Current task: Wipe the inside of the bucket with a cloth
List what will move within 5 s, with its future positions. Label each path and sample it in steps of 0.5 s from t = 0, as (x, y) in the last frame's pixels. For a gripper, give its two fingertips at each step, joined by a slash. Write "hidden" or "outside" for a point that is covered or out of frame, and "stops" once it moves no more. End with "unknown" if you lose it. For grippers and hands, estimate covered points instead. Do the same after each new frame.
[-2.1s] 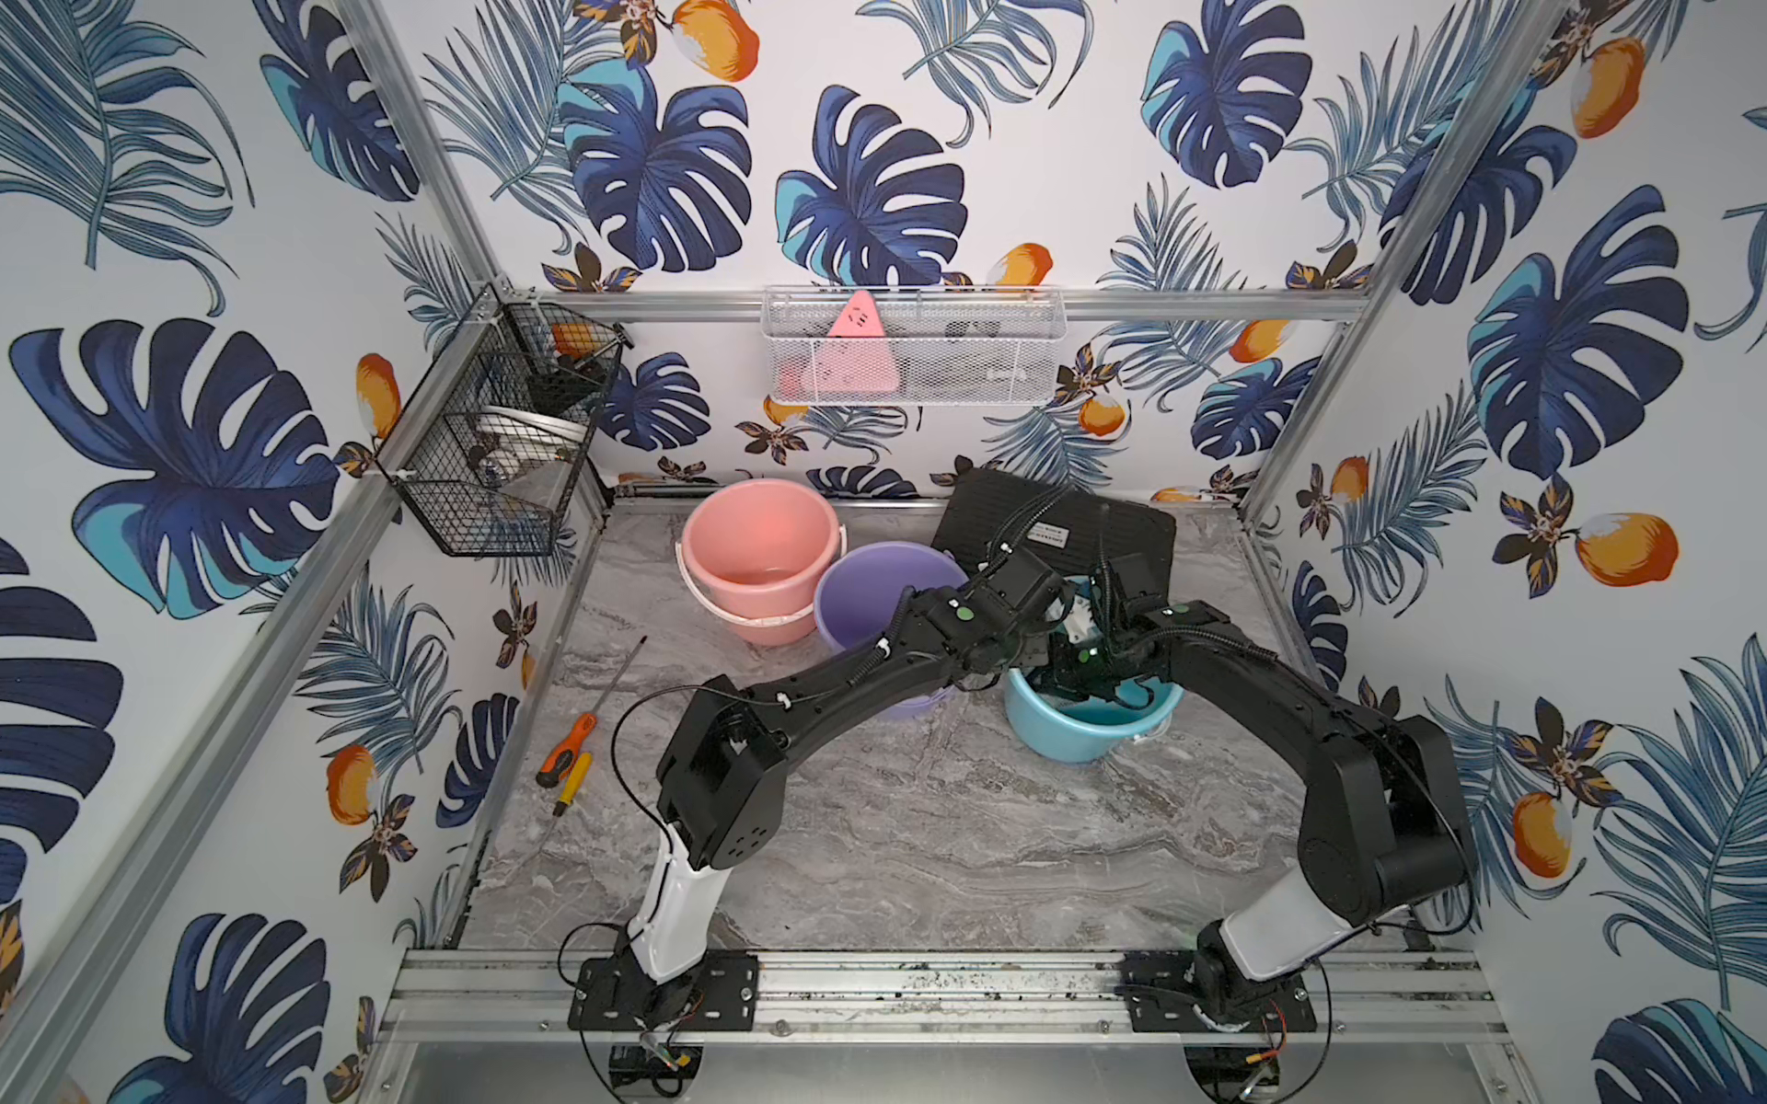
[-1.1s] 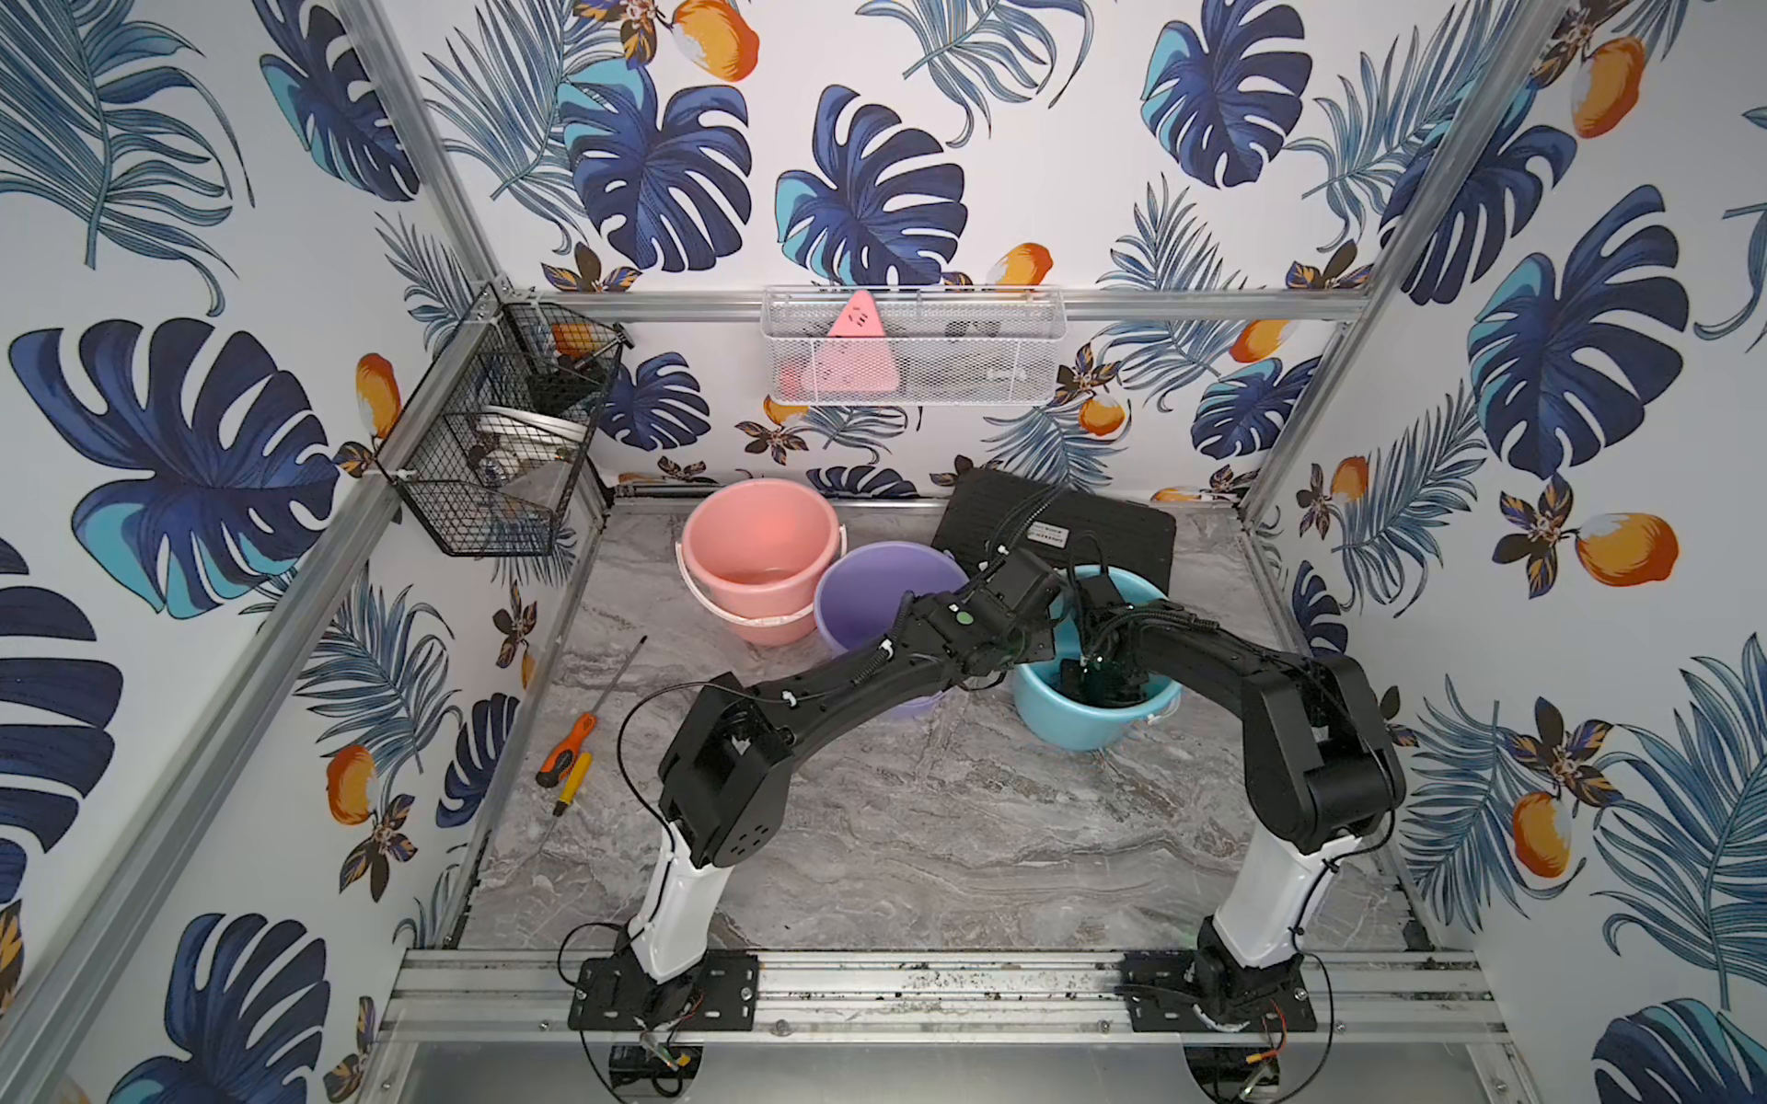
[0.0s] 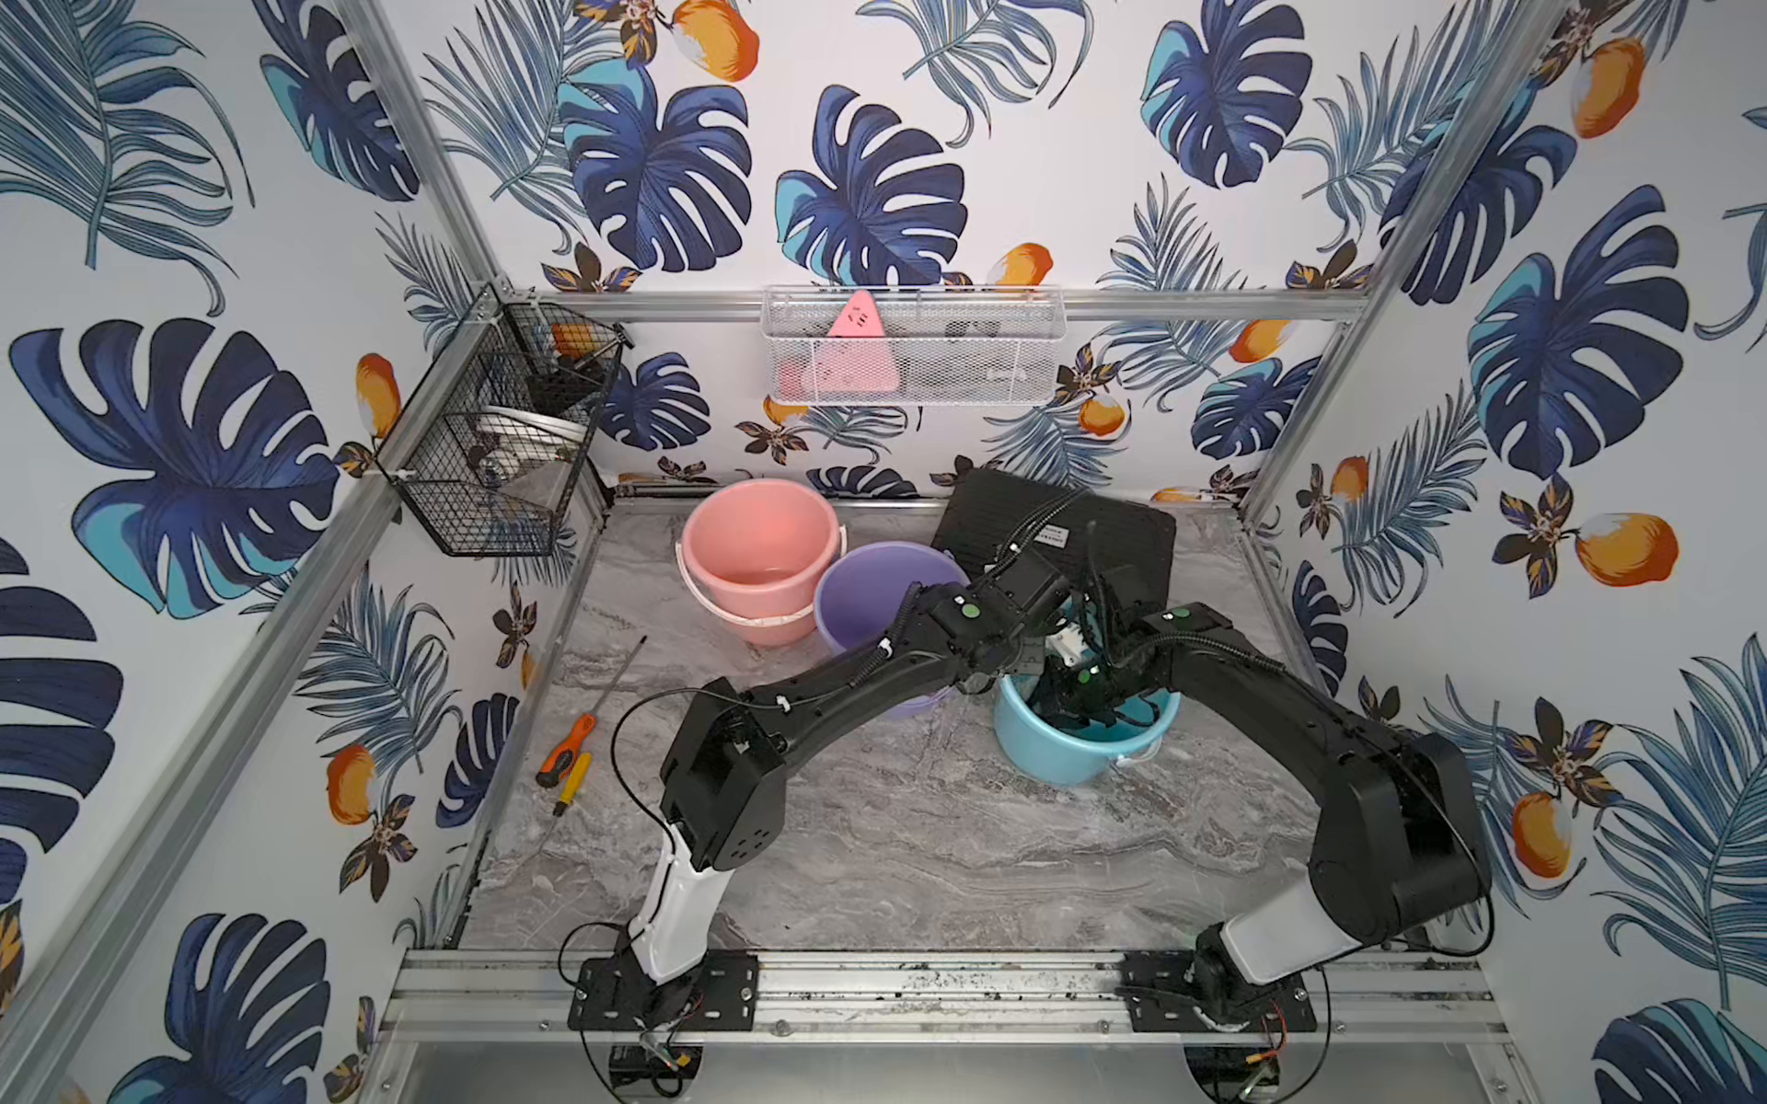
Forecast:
light blue bucket: (1085, 696) (1088, 697) (1090, 698) (1081, 687) (1080, 681) (1093, 655) stops
pale green cloth: hidden hidden (1071, 646) hidden hidden (1121, 676) (1091, 698) (1118, 738) (1124, 734) (1099, 665) (1106, 668)
robot's left gripper: (1006, 643)/(1014, 643) (1004, 641)/(1012, 641) (1014, 644)/(1023, 644) (1005, 635)/(1014, 635) (1026, 627)/(1035, 629) (1035, 600)/(1045, 602) (1042, 604)/(1051, 606) (1038, 603)/(1047, 605) (1024, 600)/(1033, 602) (1030, 612)/(1039, 613) (1038, 618)/(1046, 619)
robot's right gripper: (1017, 721)/(1020, 722) (1025, 666)/(1028, 667) (1054, 618)/(1057, 620) (1037, 586)/(1040, 587) (1088, 593)/(1091, 594) (1136, 654)/(1139, 656) (1113, 715)/(1116, 717) (1101, 744)/(1104, 745) (1175, 700)/(1178, 702) (1114, 632)/(1117, 633) (1115, 618)/(1119, 619)

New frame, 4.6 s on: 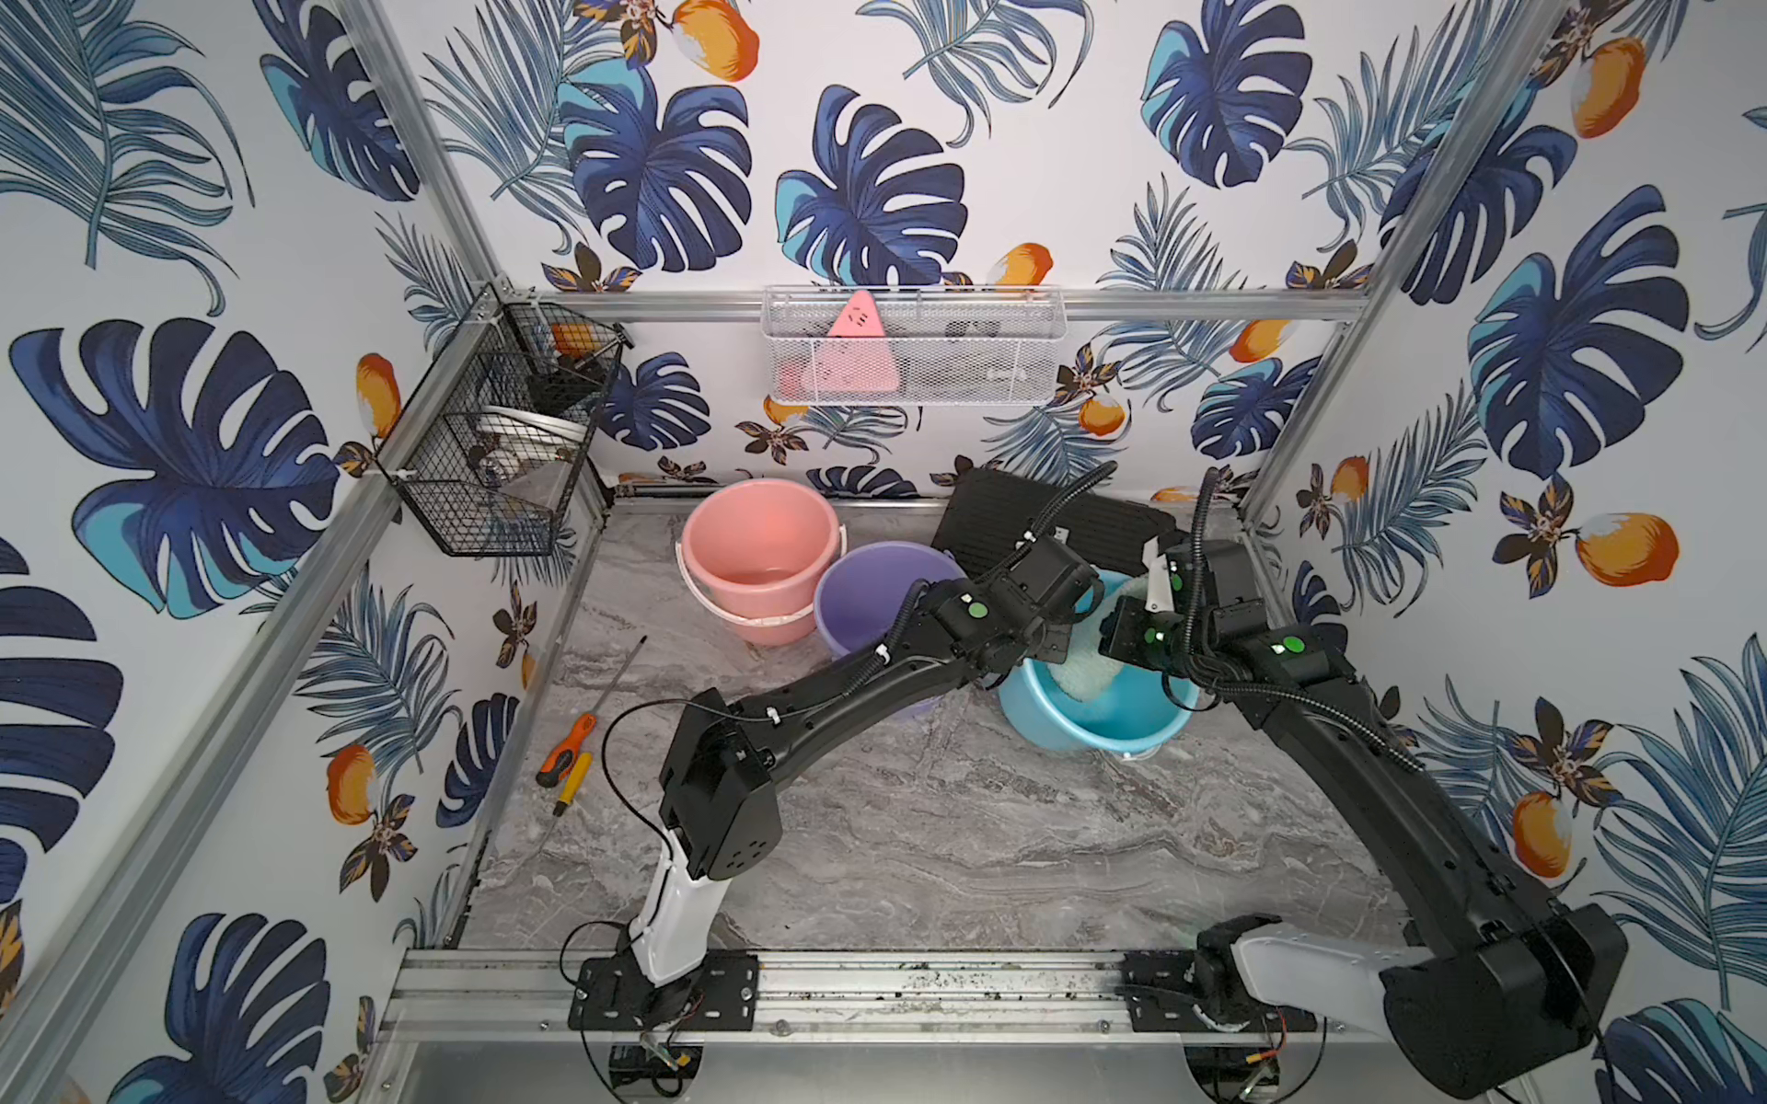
light blue bucket: (1096, 671) (1089, 659) (1081, 648) (1083, 649) (1091, 654) (1093, 663) (1085, 676) (1115, 709) stops
pale green cloth: (1093, 651) (1110, 673) (1126, 694) (1161, 697) (1167, 699) (1118, 705) (1099, 698) (1091, 704) hidden (1110, 707) hidden
robot's left gripper: (1034, 614)/(1042, 616) (1033, 612)/(1042, 614) (1014, 600)/(1023, 601) (1017, 596)/(1027, 597) (1031, 610)/(1040, 611) (1043, 614)/(1052, 616) (1033, 625)/(1042, 625) (1046, 653)/(1054, 653) (1051, 632)/(1060, 630) stops
robot's right gripper: (1103, 626)/(1106, 627) (1127, 617)/(1130, 618) (1158, 671)/(1161, 672) (1264, 715)/(1267, 718) (1169, 659)/(1173, 661) (1121, 669)/(1124, 670) (1114, 665)/(1118, 665) (1111, 670)/(1114, 670) (1114, 667)/(1117, 668) (1119, 685)/(1122, 686) (1111, 706)/(1114, 707)

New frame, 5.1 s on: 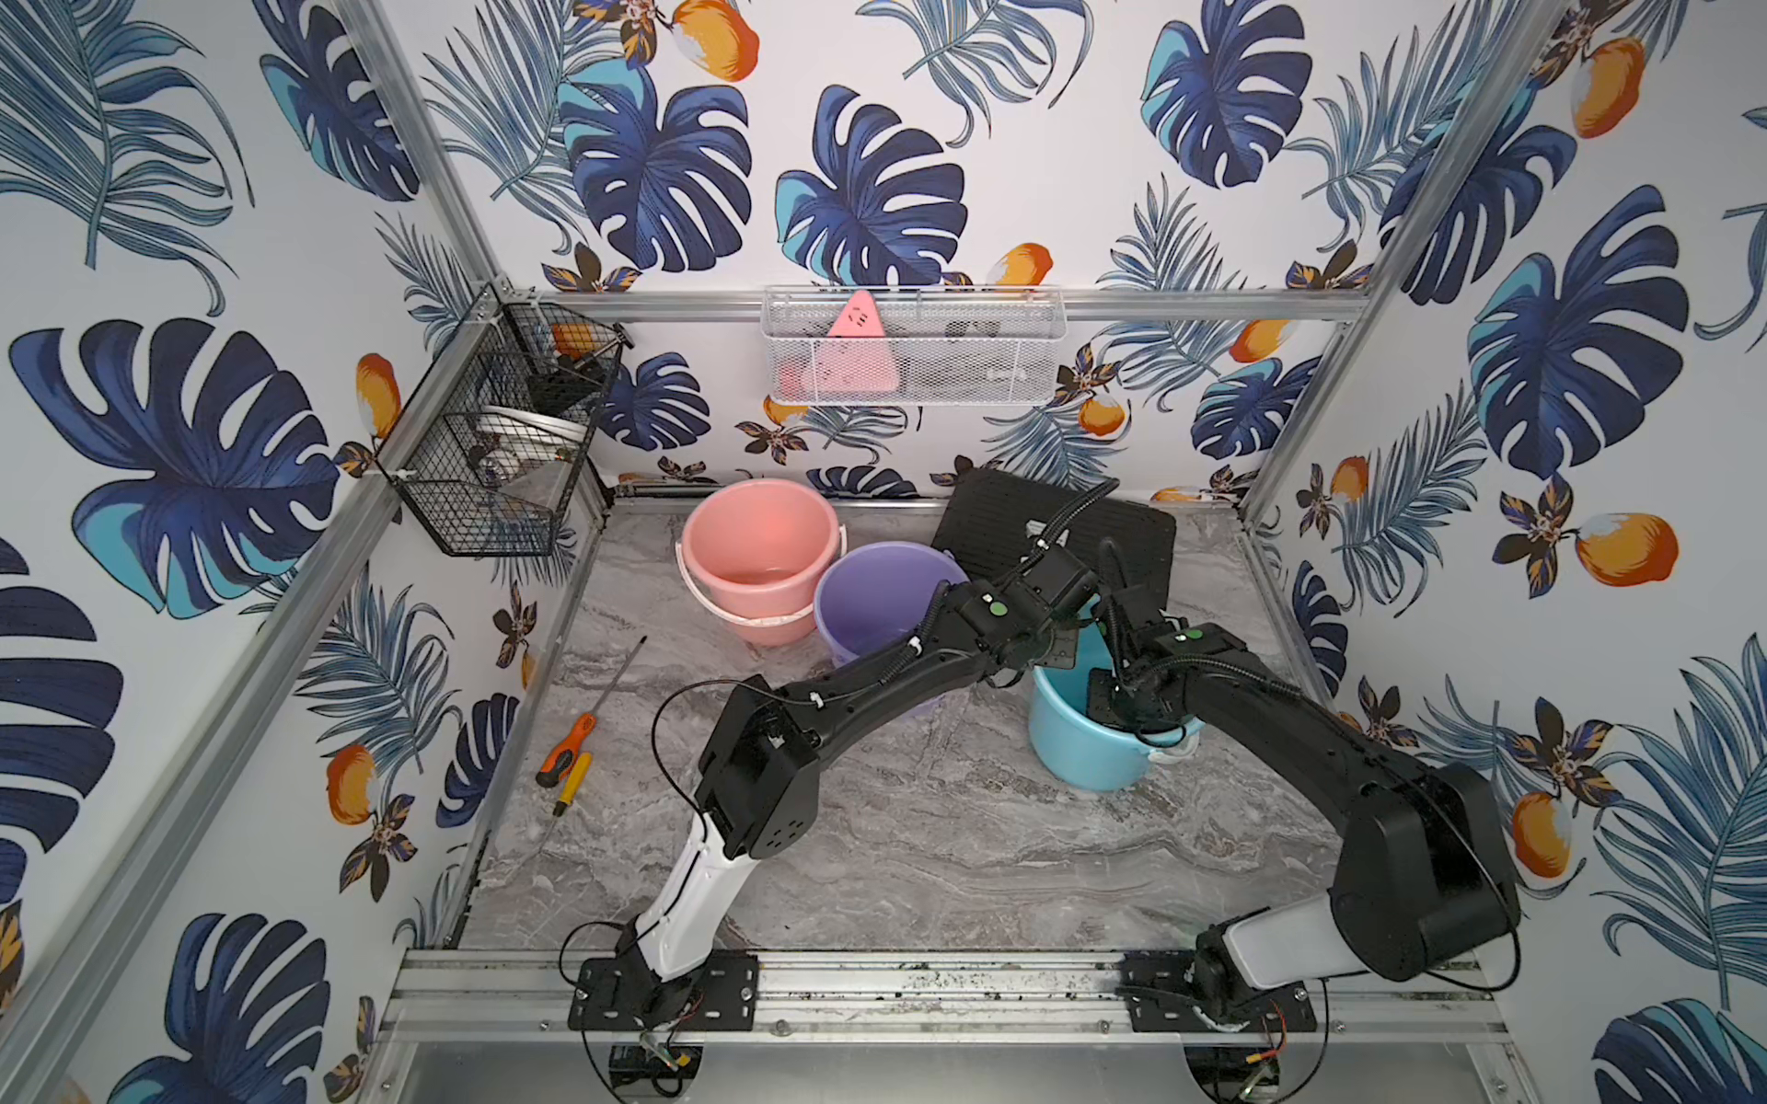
light blue bucket: (1110, 698) (1113, 684) (1108, 684) (1105, 684) (1111, 676) (1113, 671) (1104, 668) stops
robot's right gripper: (1111, 718)/(1114, 718) (1117, 738)/(1120, 738) (1062, 741)/(1065, 742) (1056, 704)/(1059, 704) (1127, 718)/(1131, 718) (1121, 736)/(1124, 736) (1030, 710)/(1032, 711) (1025, 672)/(1027, 673) (1088, 615)/(1091, 616) (1142, 649)/(1145, 650) (1109, 703)/(1112, 704)

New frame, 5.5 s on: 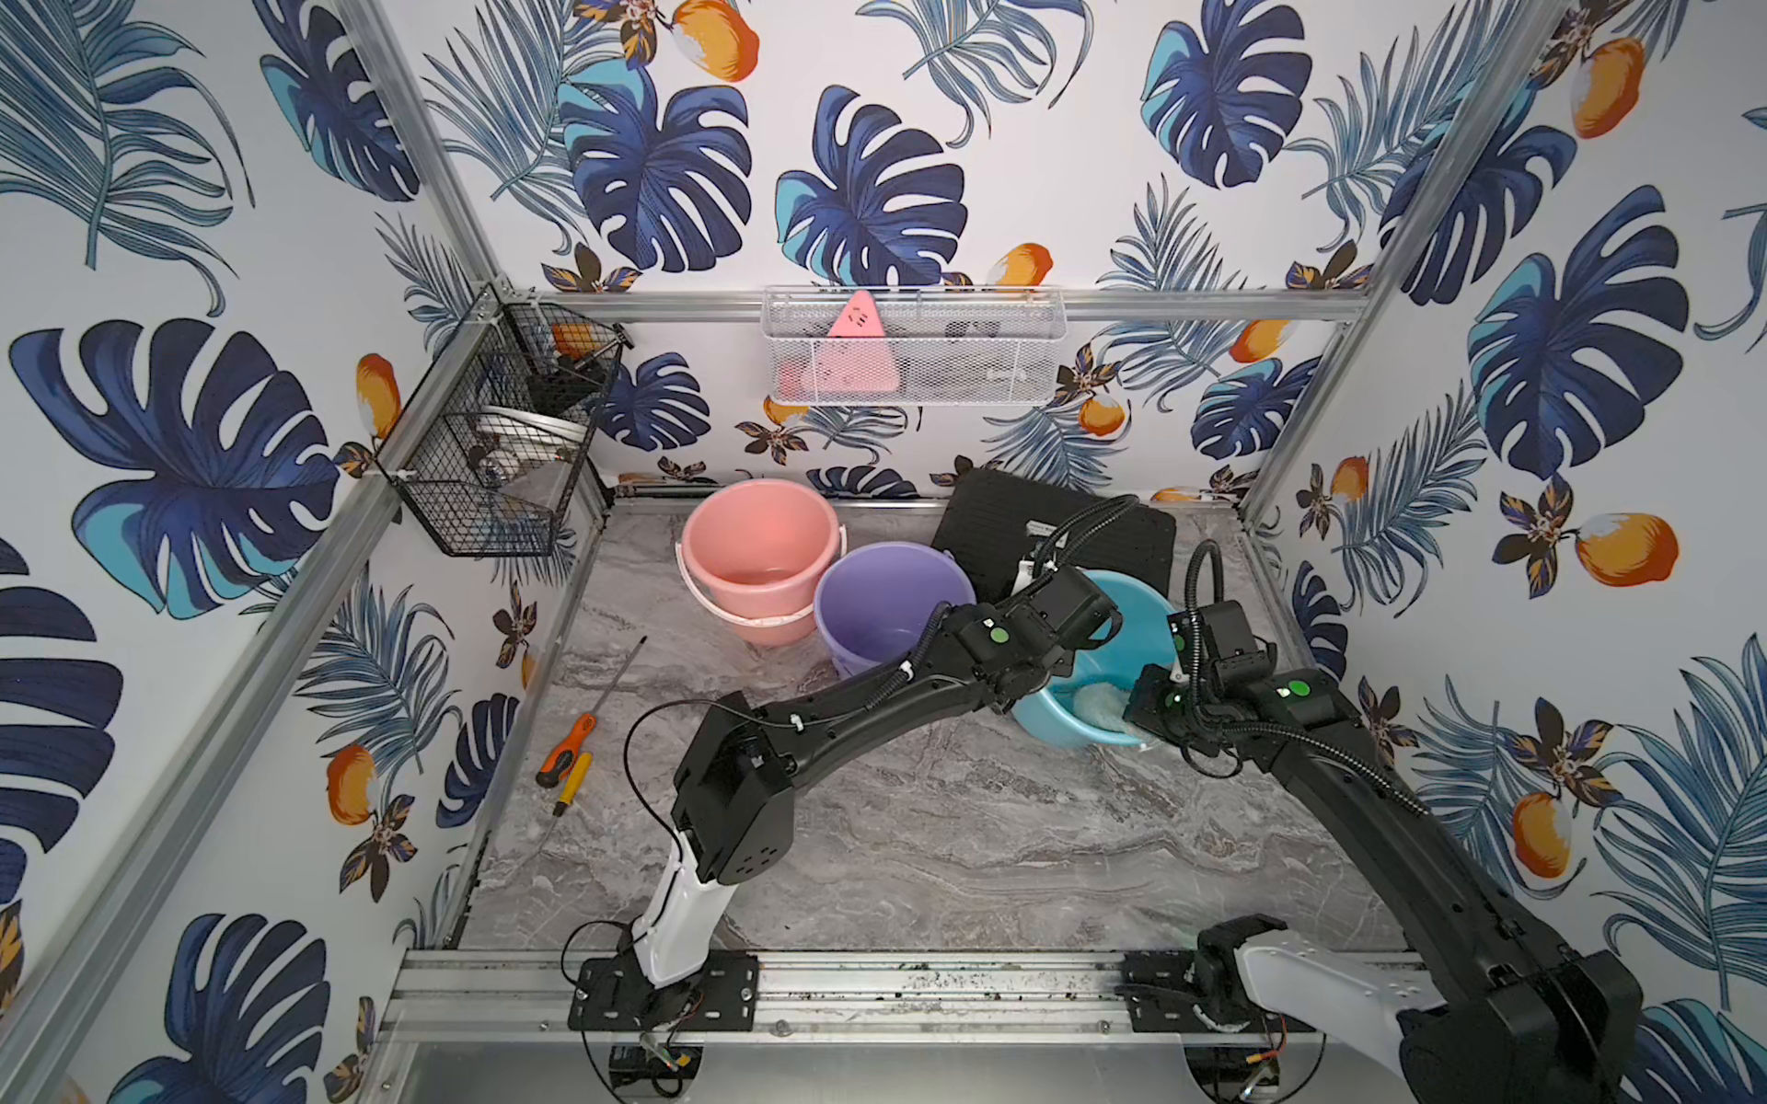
pale green cloth: (1107, 709) (1124, 666) (1128, 685) (1175, 714) (1245, 702) (1223, 671) (1214, 671) (1191, 654) (1145, 613) (1056, 595) (997, 602)
robot's left gripper: (1027, 622)/(1037, 624) (1031, 632)/(1041, 634) (1033, 621)/(1043, 623) (1015, 603)/(1025, 604) (1012, 611)/(1020, 611) (1001, 605)/(1010, 604) (1016, 605)/(1024, 605) (989, 604)/(1046, 601) (896, 567)/(972, 554) (791, 607)/(854, 585) (819, 621)/(848, 610)
robot's right gripper: (1138, 710)/(1142, 711) (1131, 626)/(1134, 627) (1158, 636)/(1161, 638) (1185, 701)/(1188, 703) (1278, 679)/(1281, 681) (1234, 650)/(1237, 652) (1225, 649)/(1228, 651) (1209, 644)/(1212, 646) (1177, 604)/(1179, 606) (1048, 571)/(1051, 571) (992, 587)/(995, 588)

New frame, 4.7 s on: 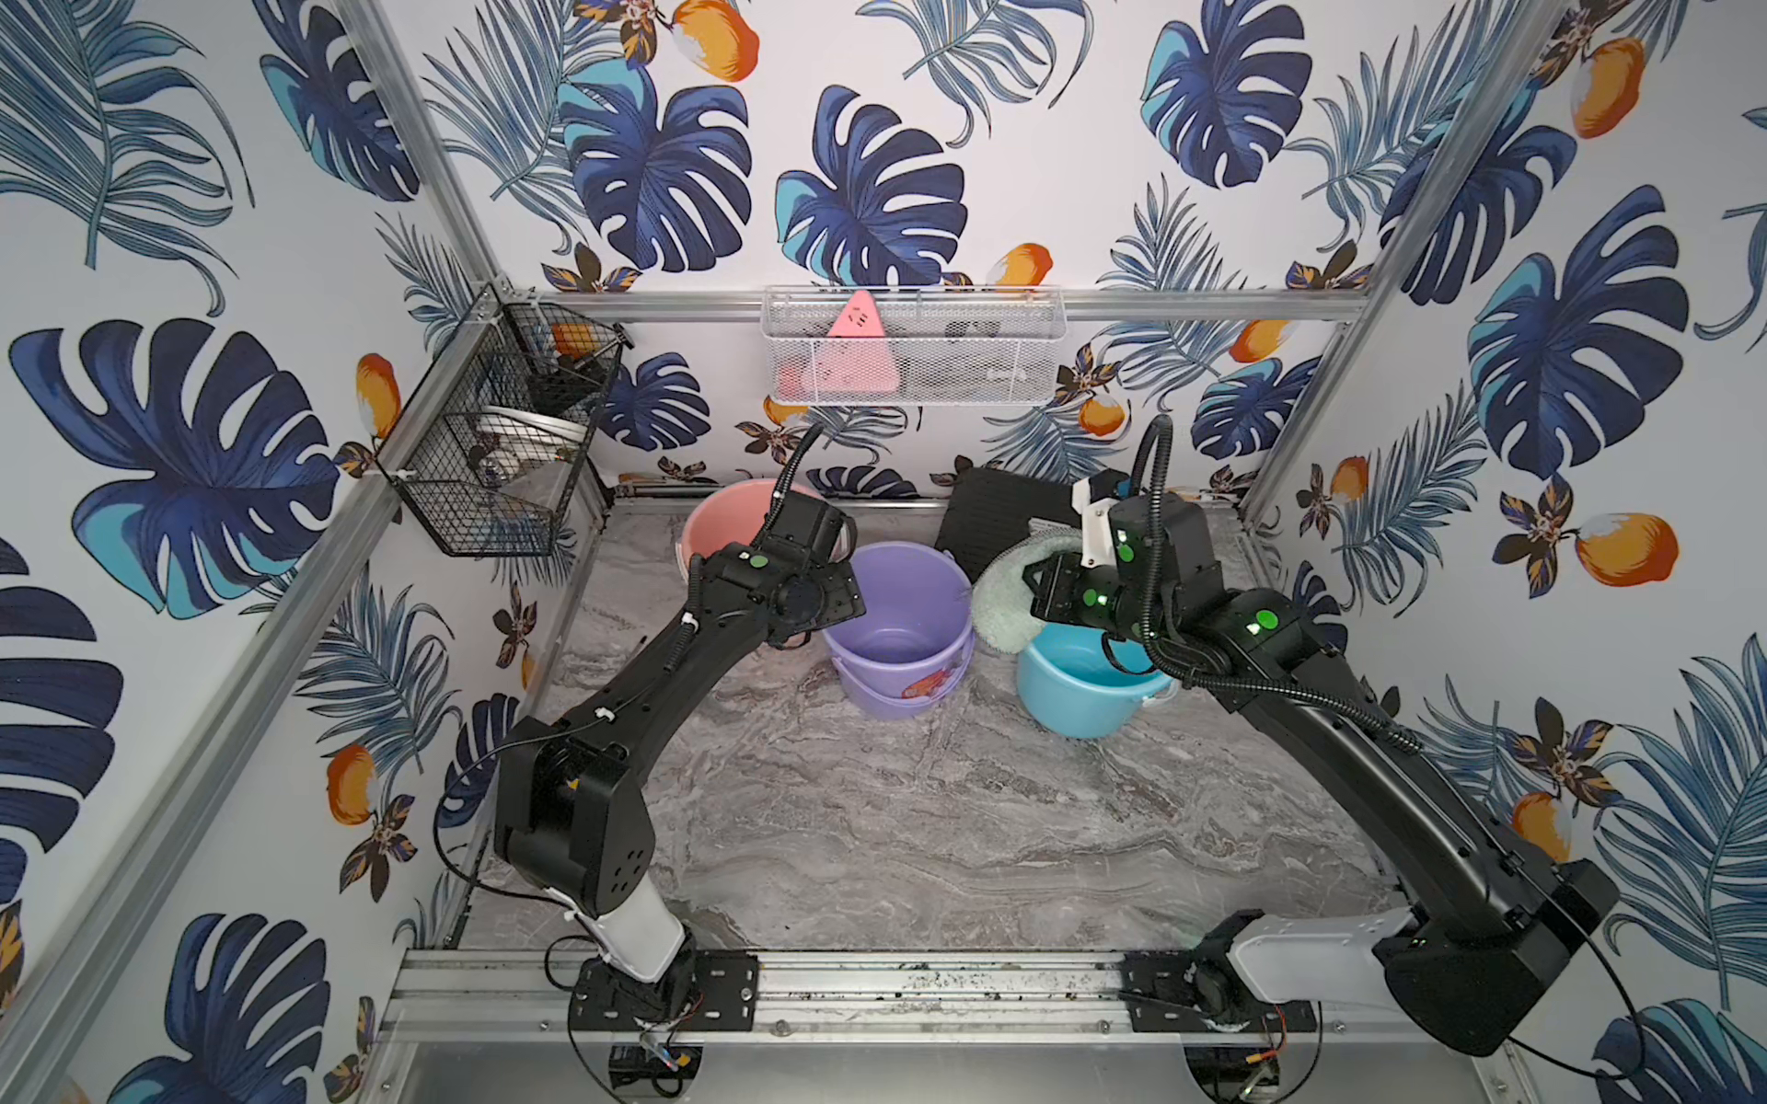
purple bucket: (894, 627) (901, 624) (906, 621) (906, 635) (922, 643) (922, 647) (922, 650) (921, 663) (911, 645) stops
pale green cloth: (1019, 593) (986, 606) (969, 607) (919, 632) (914, 665) hidden hidden hidden hidden hidden hidden
robot's left gripper: (795, 617)/(849, 597) (827, 613)/(844, 606) (834, 609)/(840, 607) (831, 625)/(838, 623) (846, 630)/(852, 629) (851, 640)/(857, 639) (851, 645)/(857, 644) (840, 662)/(847, 661) (830, 647)/(836, 645) (835, 641)/(842, 640) (822, 649)/(828, 647)
robot's right gripper: (1023, 574)/(1026, 574) (982, 591)/(985, 591) (968, 592)/(971, 592) (917, 605)/(920, 605) (910, 643)/(913, 643) (917, 676)/(920, 675) (918, 695)/(921, 694) (864, 717)/(866, 717) (914, 676)/(917, 675) (915, 698)/(918, 698) (851, 703)/(854, 704)

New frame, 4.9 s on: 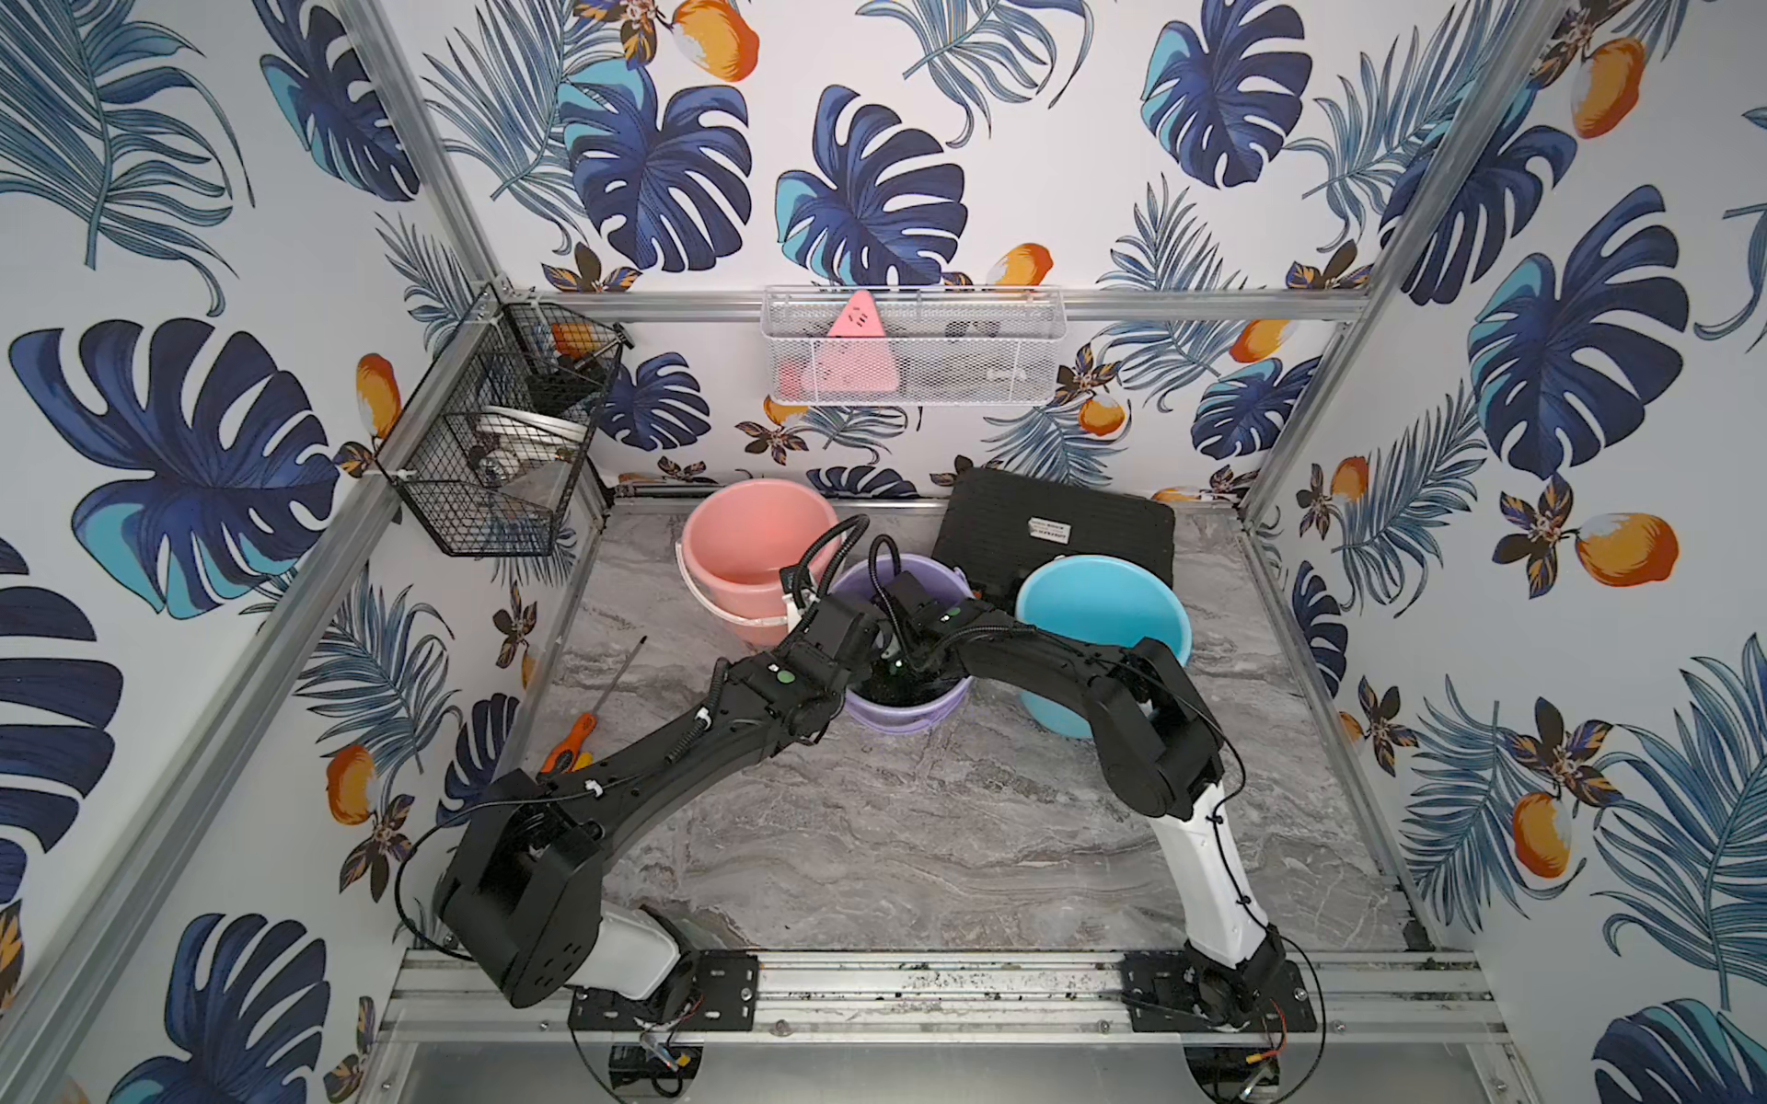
pale green cloth: hidden hidden hidden hidden hidden hidden hidden (889, 613) hidden (919, 548) (1002, 524)
robot's right gripper: (859, 708)/(861, 708) (843, 695)/(845, 695) (856, 697)/(858, 697) (858, 641)/(860, 641) (903, 583)/(906, 583) (834, 623)/(836, 623) (888, 581)/(891, 581) (846, 598)/(848, 598) (851, 587)/(853, 587) (934, 525)/(936, 525) (986, 510)/(989, 510)

